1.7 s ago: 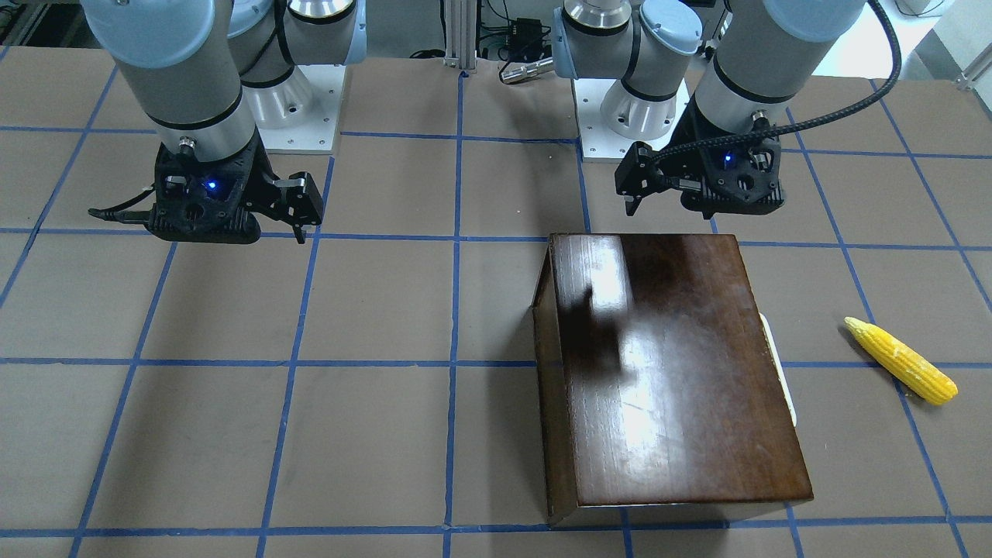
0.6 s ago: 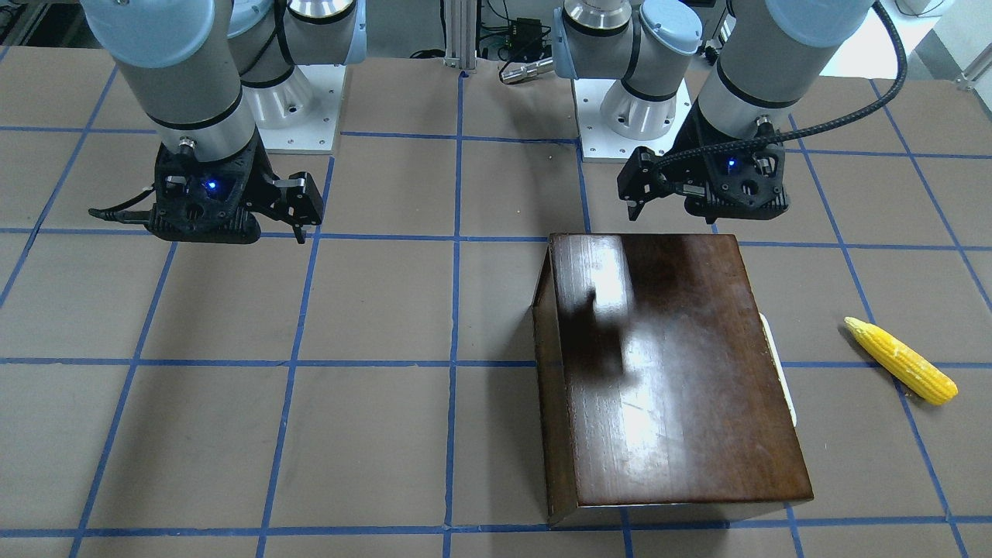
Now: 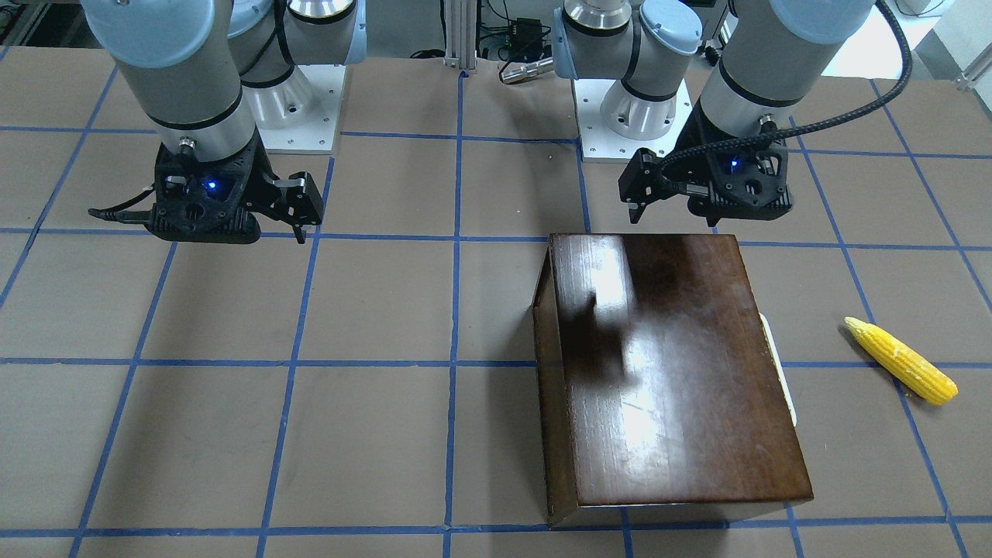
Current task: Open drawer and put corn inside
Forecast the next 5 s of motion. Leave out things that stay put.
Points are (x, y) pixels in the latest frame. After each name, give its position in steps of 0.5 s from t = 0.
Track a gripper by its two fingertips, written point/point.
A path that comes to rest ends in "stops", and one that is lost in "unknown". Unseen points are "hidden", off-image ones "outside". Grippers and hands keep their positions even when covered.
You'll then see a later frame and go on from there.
robot's left gripper: (703, 222)/(633, 219) (708, 223)/(638, 221) (762, 230)/(693, 232) (856, 254)/(790, 254) (899, 283)/(842, 281) (885, 342)/(832, 332) (852, 371)/(804, 356) (834, 379)/(790, 364) (821, 382)/(780, 368) (812, 381)/(773, 367) (805, 379)/(767, 366)

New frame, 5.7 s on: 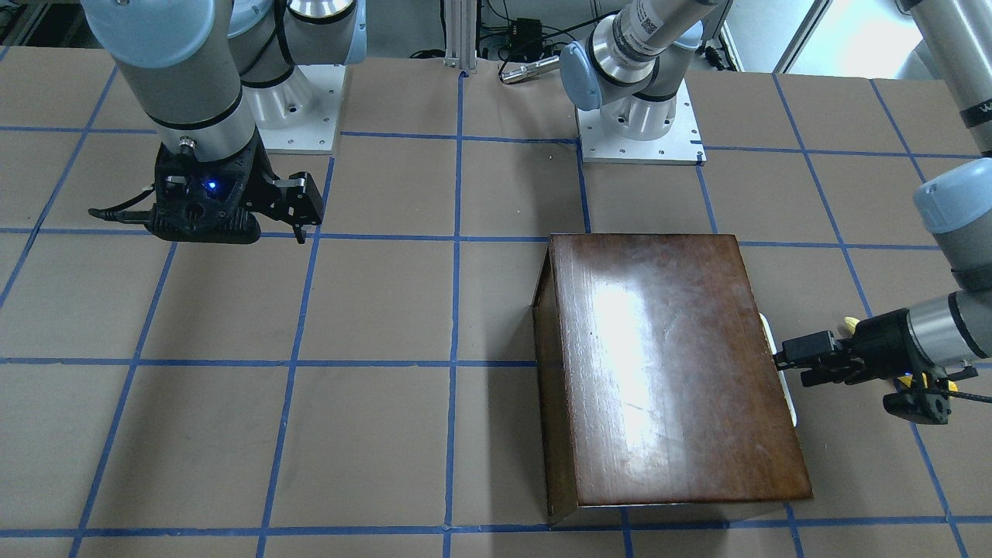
wooden drawer with white handle: (685, 375) (685, 375) (685, 375) (685, 375) (695, 375) (705, 375) (716, 375) (728, 375) (737, 375) (746, 375) (758, 375)
robot's left gripper: (798, 380)/(761, 367) (793, 382)/(758, 369) (790, 382)/(755, 369) (792, 383)/(757, 371) (802, 382)/(767, 371) (817, 380)/(782, 369) (828, 380)/(791, 367) (841, 375)/(804, 364) (853, 375)/(816, 363) (865, 375)/(826, 361) (887, 379)/(846, 365)

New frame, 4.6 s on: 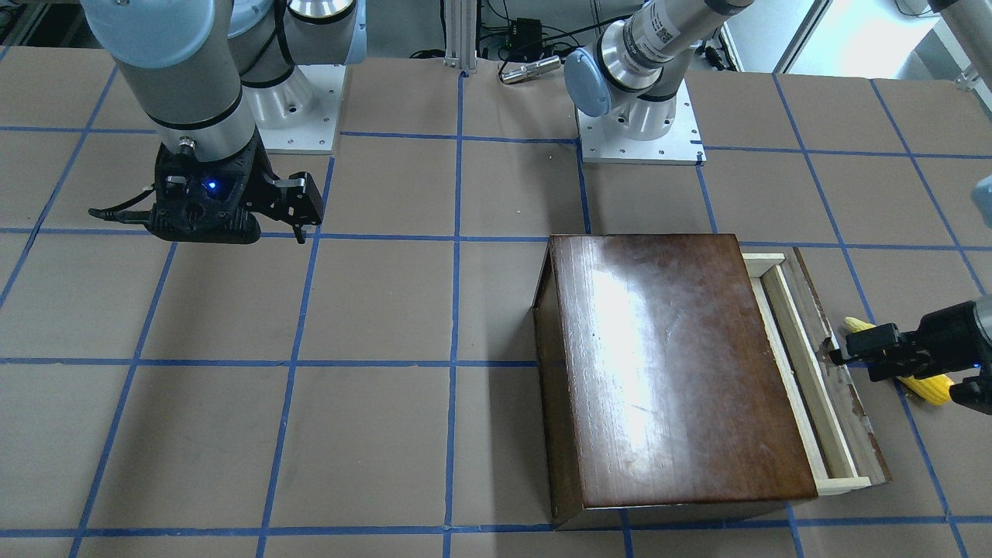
wooden drawer with white handle: (747, 375) (759, 375) (771, 375) stops
robot's left gripper: (867, 375)/(827, 361) (890, 380)/(849, 366) (897, 383)/(856, 368) (901, 380)/(859, 365) (942, 365)/(899, 352) (990, 351)/(945, 355) (978, 351)/(938, 365) (960, 352)/(918, 372) (933, 345)/(895, 369) (932, 347)/(894, 373) (928, 354)/(891, 380)

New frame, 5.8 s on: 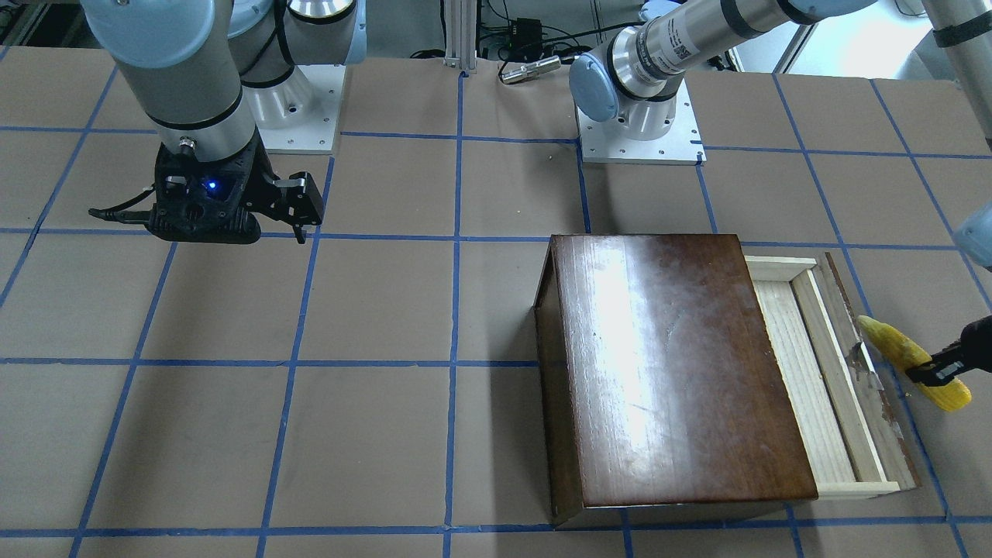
yellow corn cob: (915, 363) (945, 351) (970, 340) (923, 351) (875, 361) (843, 370) (824, 377) (820, 380) stops
robot's left gripper: (927, 365)/(911, 377) (980, 361)/(961, 373) outside/(982, 361) (959, 356)/(941, 358) (882, 371)/(863, 371) (845, 384)/(827, 382) (824, 389)/(807, 387) (816, 389)/(792, 387) (845, 381)/(781, 375) (859, 373)/(791, 366) (855, 342)/(780, 337)

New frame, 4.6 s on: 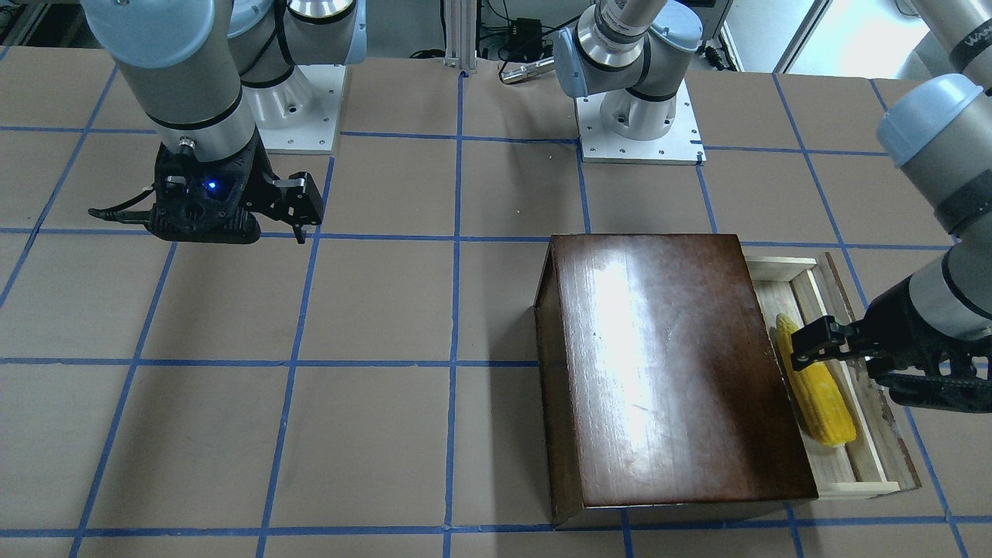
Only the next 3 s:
robot's left gripper: (862, 371)/(793, 365) (849, 336)/(773, 332) (760, 307)/(681, 302) (702, 279)/(628, 277) (685, 260)/(614, 255) (693, 251)/(621, 248) (695, 239)/(624, 236)

